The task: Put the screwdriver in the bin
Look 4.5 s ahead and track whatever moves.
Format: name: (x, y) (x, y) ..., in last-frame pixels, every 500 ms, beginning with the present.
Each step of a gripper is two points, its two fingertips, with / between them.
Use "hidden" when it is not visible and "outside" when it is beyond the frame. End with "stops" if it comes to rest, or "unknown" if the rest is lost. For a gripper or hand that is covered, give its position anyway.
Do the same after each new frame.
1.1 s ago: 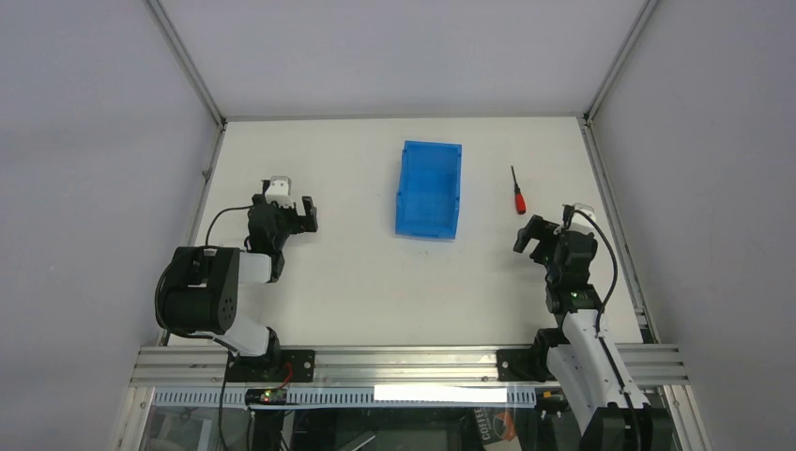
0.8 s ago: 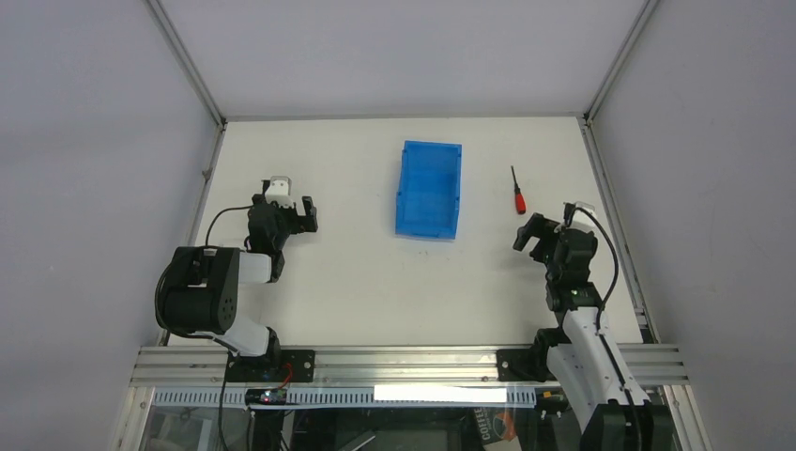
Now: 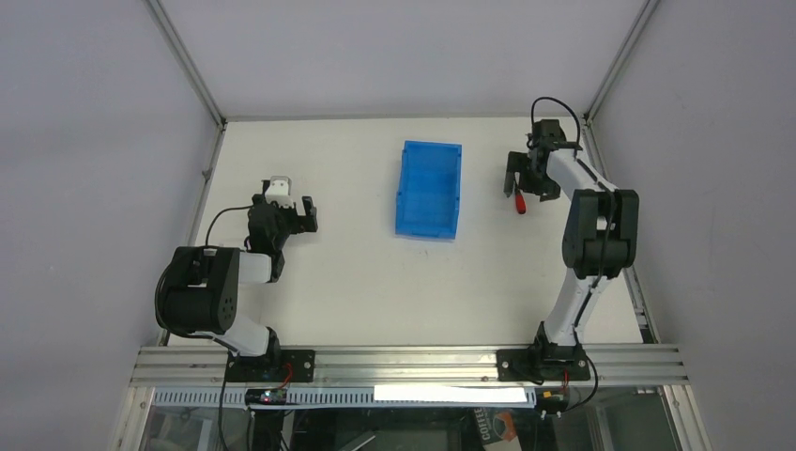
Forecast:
red-handled screwdriver: (517, 191) (520, 188) (512, 170) (478, 143) (418, 162) (426, 195) stops
right gripper: (507, 196)/(525, 193) (516, 201)/(527, 201) (508, 185)/(519, 185) (473, 161)/(484, 162) (417, 182)/(428, 180) (425, 210)/(437, 208) (422, 208)/(437, 207) (431, 179)/(450, 180) (510, 184)/(528, 188) (522, 187)/(540, 192)

